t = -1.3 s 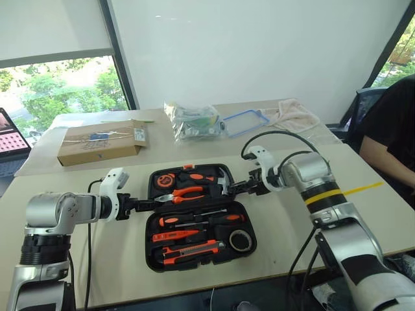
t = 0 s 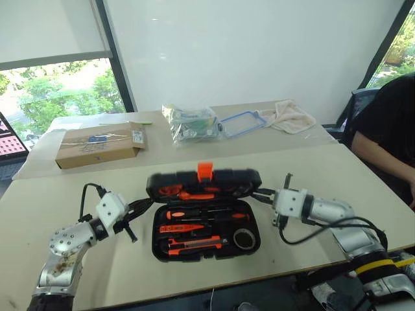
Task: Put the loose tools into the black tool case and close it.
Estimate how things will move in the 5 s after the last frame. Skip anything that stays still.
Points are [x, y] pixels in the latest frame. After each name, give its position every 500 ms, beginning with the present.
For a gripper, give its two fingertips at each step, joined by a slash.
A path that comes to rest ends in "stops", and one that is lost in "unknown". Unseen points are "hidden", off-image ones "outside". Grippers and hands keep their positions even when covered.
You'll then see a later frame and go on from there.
black tool case with orange latch: [204, 215] [213, 237] [214, 234] [207, 226] [207, 220] [204, 220] stops
left gripper: [152, 198]/[154, 201] [147, 220]/[151, 234] [157, 204]/[157, 206] [165, 212]/[165, 215] [169, 201]/[169, 203] [195, 203]/[195, 205] [198, 203]/[198, 205] stops
right gripper: [252, 189]/[250, 194] [268, 215]/[267, 232] [272, 257]/[272, 260] [247, 233]/[247, 236] [256, 231]/[256, 233] [245, 249]/[245, 251] [237, 242]/[237, 244] [232, 240]/[232, 242] [238, 244]/[238, 246] [234, 240]/[234, 242] [230, 237]/[230, 239]

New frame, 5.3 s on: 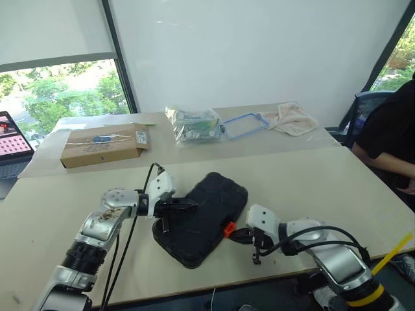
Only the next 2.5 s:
left gripper: [198, 203]/[198, 205] [199, 203]/[199, 205] [200, 203]/[200, 205] [200, 203]/[200, 206] [200, 204]/[200, 207] [159, 203]/[165, 213]
right gripper: [228, 235]/[228, 237] [228, 234]/[228, 236] [229, 232]/[229, 235] [229, 233]/[229, 236] [224, 228]/[224, 231] [254, 213]/[250, 227]

